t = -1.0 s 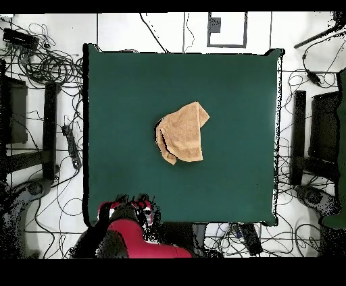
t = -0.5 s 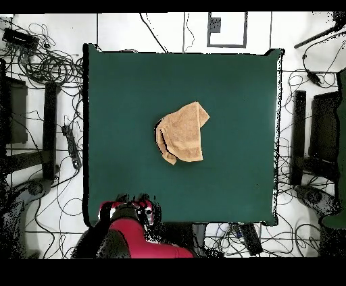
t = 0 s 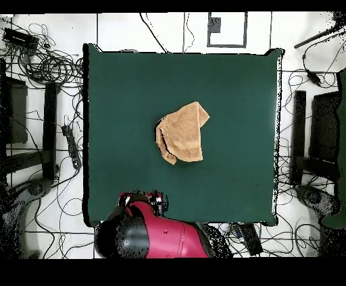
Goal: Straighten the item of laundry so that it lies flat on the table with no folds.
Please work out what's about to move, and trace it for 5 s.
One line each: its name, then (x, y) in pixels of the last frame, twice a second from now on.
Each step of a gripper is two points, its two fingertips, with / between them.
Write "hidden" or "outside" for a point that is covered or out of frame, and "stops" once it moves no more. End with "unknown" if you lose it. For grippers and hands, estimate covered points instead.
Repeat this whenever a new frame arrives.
gripper: (144, 190)/(156, 191) (147, 195)/(159, 196) (136, 213)/(150, 213) (154, 202)/(168, 204) (163, 198)/(177, 202) (154, 198)/(169, 200) (129, 209)/(145, 208) (126, 210)/(142, 209) (127, 216)/(143, 215) (128, 222)/(145, 221) (130, 226)/(148, 224)

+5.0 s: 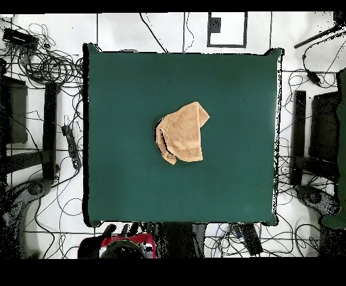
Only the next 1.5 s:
gripper: (130, 226)/(148, 224) (131, 225)/(149, 224) (131, 242)/(150, 239) (119, 276)/(138, 270)

